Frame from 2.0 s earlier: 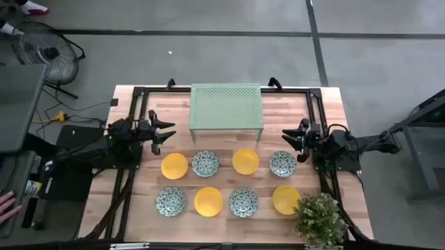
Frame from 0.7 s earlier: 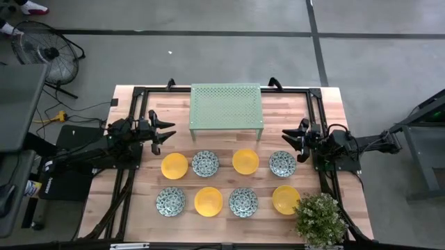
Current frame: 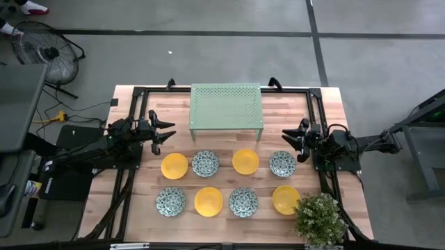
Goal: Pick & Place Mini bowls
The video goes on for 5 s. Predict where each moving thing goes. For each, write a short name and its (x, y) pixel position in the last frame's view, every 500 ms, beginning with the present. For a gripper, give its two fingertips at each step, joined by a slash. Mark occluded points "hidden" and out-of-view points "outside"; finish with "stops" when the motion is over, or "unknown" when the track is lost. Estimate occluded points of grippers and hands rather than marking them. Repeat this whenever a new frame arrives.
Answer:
robot's right gripper: (282, 135)/(282, 131) (282, 135)/(282, 131) (282, 135)/(282, 131) (282, 135)/(282, 131) (282, 135)/(282, 131) (282, 138)/(282, 134) (284, 132)/(286, 129) (288, 145)/(291, 142) (287, 154)/(292, 149) (285, 156)/(291, 150) (283, 156)/(288, 151)

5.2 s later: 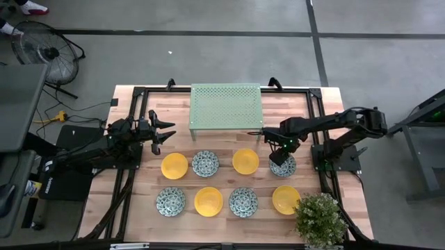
blue patterned bowl: (282, 164) (280, 164) (276, 158) (273, 153) (266, 134) (256, 120) (251, 113) (248, 107) (247, 104) stops
robot's right gripper: (284, 156)/(288, 152) (286, 156)/(286, 156) (286, 155)/(287, 155) (282, 148)/(282, 148) (275, 128)/(275, 128) (264, 112)/(264, 112) (261, 109)/(261, 109) (256, 105)/(256, 105) (255, 101)/(256, 101) stops

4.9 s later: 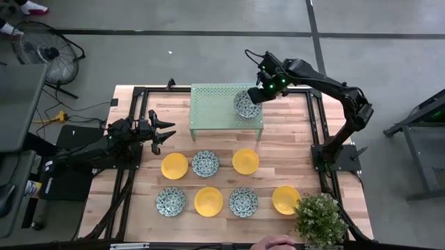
robot's right gripper: (256, 102)/(257, 102) (258, 100)/(258, 100) (255, 99)/(258, 99) (253, 99)/(257, 98) (252, 99)/(256, 98) (255, 98)/(258, 96) (268, 105)/(269, 102) (285, 132)/(285, 127) (290, 164)/(290, 159) (287, 183)/(285, 178) (286, 190)/(285, 185)

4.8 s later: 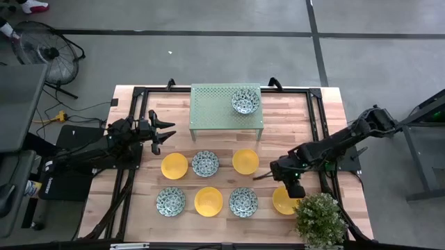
yellow bowl: (286, 200) (286, 200) (286, 199) (280, 192) (263, 172) (245, 153) (222, 128) (210, 106) (210, 99) stops
robot's right gripper: (286, 190)/(284, 185) (284, 188)/(283, 182) (283, 188)/(282, 184) (283, 188)/(283, 188) (272, 173)/(272, 173) (251, 143)/(251, 143) (225, 116)/(225, 116) (217, 95)/(217, 95) stops

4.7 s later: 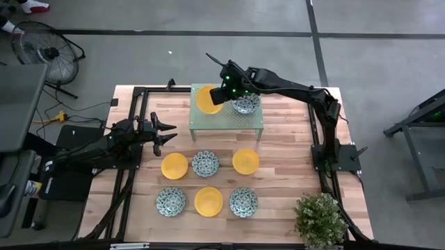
robot's right gripper: (221, 96)/(221, 96) (219, 96)/(220, 96) (218, 97)/(221, 96) (220, 99)/(222, 98) (228, 120)/(230, 116) (252, 146)/(252, 142) (258, 167)/(255, 162) (257, 174)/(253, 170) (255, 173)/(251, 169) stops

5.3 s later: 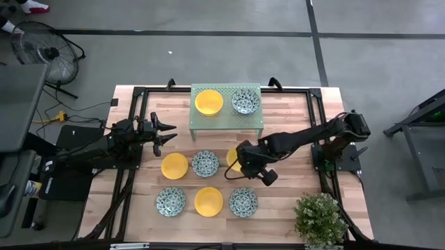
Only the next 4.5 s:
yellow bowl: (240, 158) (227, 133) (213, 107) (208, 97) (207, 98) (208, 99) stops
robot's right gripper: (248, 170)/(248, 170) (228, 150)/(228, 150) (213, 121)/(213, 121) (209, 109)/(209, 109) (208, 110)/(208, 110) (212, 111)/(212, 111) (211, 112)/(211, 112) (211, 114)/(211, 110) (210, 114)/(209, 109) (213, 126)/(212, 120)

